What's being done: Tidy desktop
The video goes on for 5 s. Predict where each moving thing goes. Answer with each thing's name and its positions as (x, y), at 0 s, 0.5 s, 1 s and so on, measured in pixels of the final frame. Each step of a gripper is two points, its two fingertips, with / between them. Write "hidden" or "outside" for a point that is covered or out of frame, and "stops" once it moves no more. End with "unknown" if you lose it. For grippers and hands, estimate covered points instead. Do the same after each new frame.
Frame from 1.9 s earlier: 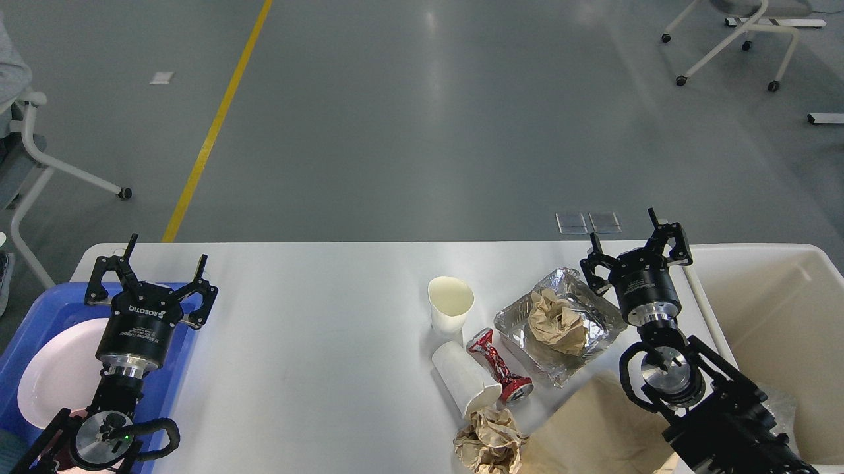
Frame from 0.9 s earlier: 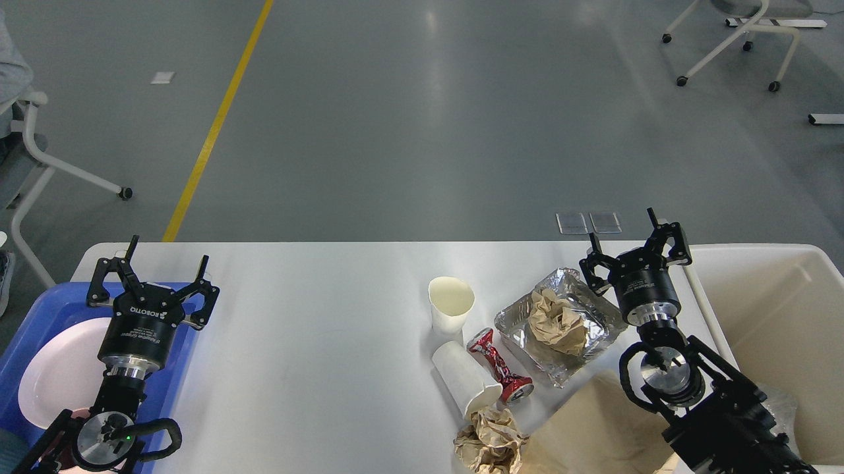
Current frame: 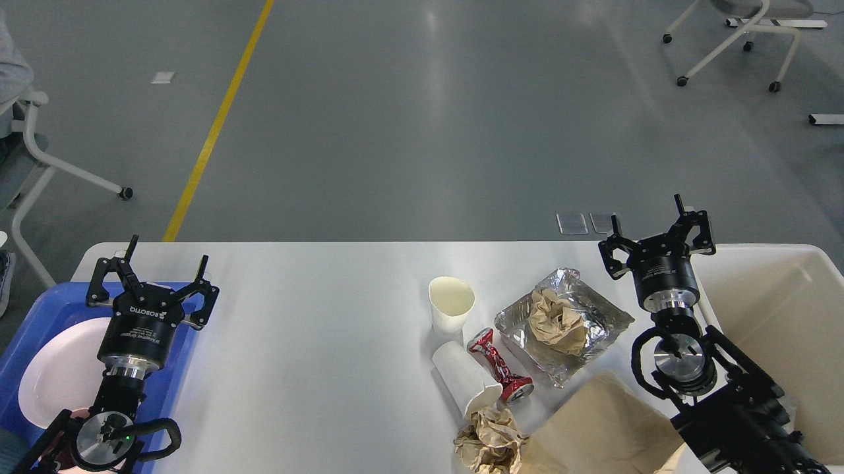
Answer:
robot's right gripper: (666, 191)/(610, 212) (654, 212)/(602, 235) (646, 211)/(593, 234) (638, 205)/(588, 233) (613, 187)/(585, 233) (580, 183)/(599, 228) (555, 257)/(616, 270) (624, 294)/(710, 293) (633, 333)/(713, 356) (610, 434)/outside (597, 460)/outside

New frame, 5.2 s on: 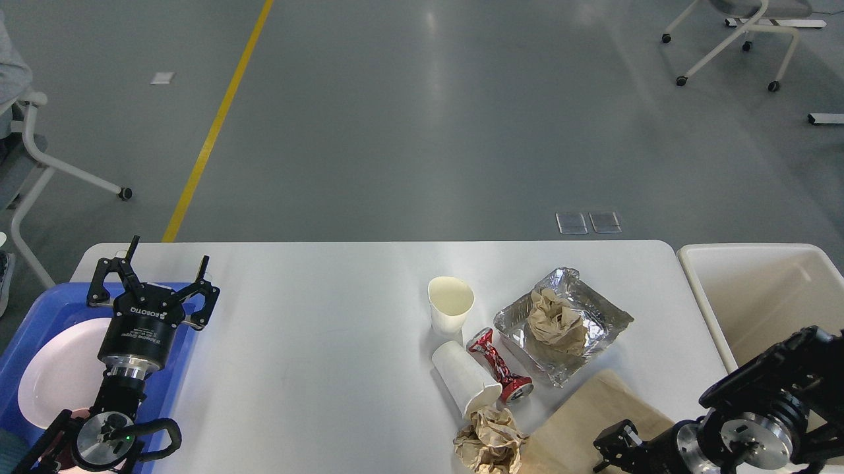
brown paper bag: (600, 441) (602, 442) (606, 444) (615, 429) (663, 336) (680, 284) (728, 276) (816, 291) (809, 351) (804, 377) (800, 373)
crumpled brown paper ball: (491, 442) (493, 437) (496, 431) (498, 426) stops
robot's right gripper: (595, 471)/outside outside outside outside (713, 372)/(713, 372) (715, 321)/(715, 321) (774, 287)/(774, 287) outside (836, 384)/(836, 384) (826, 409)/(826, 409) (806, 381)/outside

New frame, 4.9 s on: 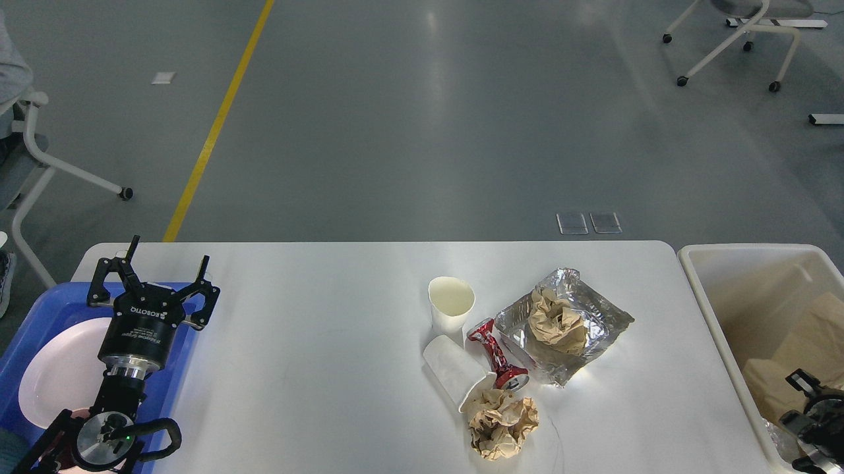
brown paper bag: (804, 369) (779, 396) (768, 403) stops
robot's right gripper: (807, 380)/outside (805, 375)/outside (764, 287)/(826, 312) (694, 236)/(771, 240) (619, 278)/(703, 274) (601, 279)/(680, 275) (572, 278)/(634, 282) (538, 313)/(587, 308) (535, 326)/(583, 323) (540, 318)/(576, 316) (556, 331)/(556, 331)

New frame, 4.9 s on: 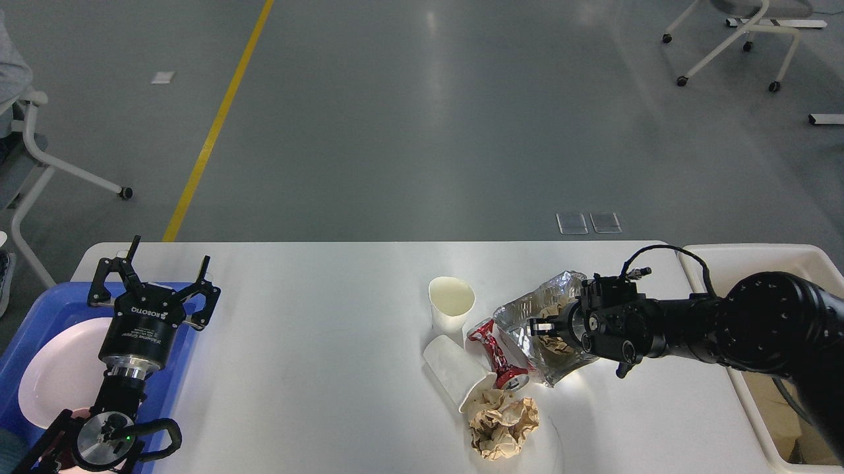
crumpled brown paper ball: (562, 327) (568, 329) (586, 313) (633, 272) (667, 283) (745, 298) (821, 331) (805, 390) (795, 396) (785, 402) hidden
robot's right gripper: (555, 329)/(555, 329) (561, 327)/(561, 327) (574, 308)/(574, 308) (629, 252)/(629, 252) (642, 279)/(642, 279) (759, 272)/(759, 272) (839, 334)/(839, 334) (797, 384)/(797, 384) (776, 367)/(826, 402) (777, 364)/(831, 401) (771, 330)/(831, 358)

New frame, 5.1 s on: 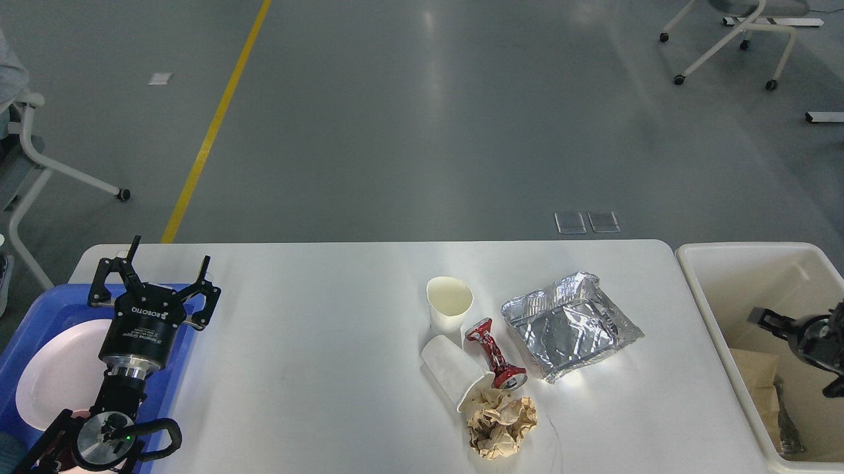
crumpled brown paper ball: (501, 424) (501, 424) (501, 424) (501, 424) (501, 424) (501, 424) (502, 426) (506, 429) (515, 432) (568, 413) (660, 316)
robot's right gripper: (760, 316)/(821, 339) (680, 252)/(750, 246) (623, 250)/(708, 245) (583, 276)/(665, 273) (496, 376)/(557, 360) (475, 428)/(528, 413) (467, 444)/(518, 432) (492, 450)/(501, 447) (505, 453)/(505, 453) (555, 424)/(555, 424) (636, 313)/(636, 313)

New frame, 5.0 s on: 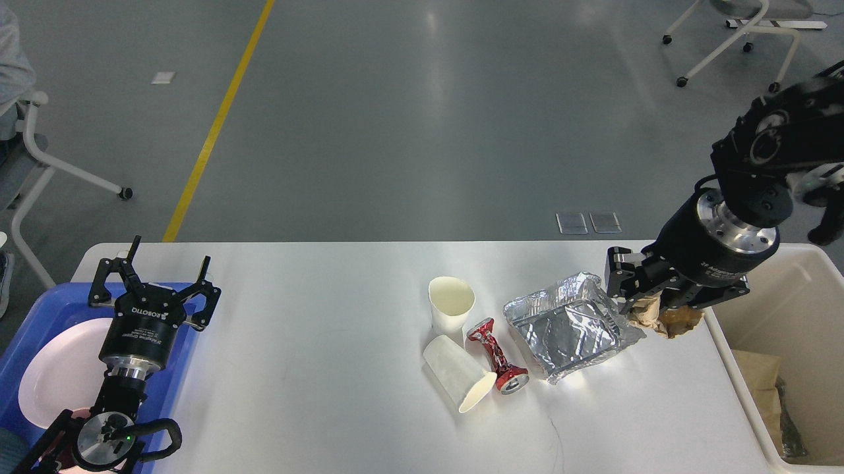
crumpled brown paper ball: (665, 311) (666, 274) (786, 265) (790, 314) (792, 364) (783, 378) (769, 384) (760, 378) stops
robot's right gripper: (637, 308)/(637, 308) (641, 269)/(641, 269) (775, 259)/(775, 259) (824, 330)/(824, 330) (777, 372)/(777, 372) (759, 357)/(812, 391) (766, 355)/(820, 389) (774, 316)/(831, 346) (715, 235)/(778, 249) (641, 239)/(715, 235) (608, 275)/(687, 265)

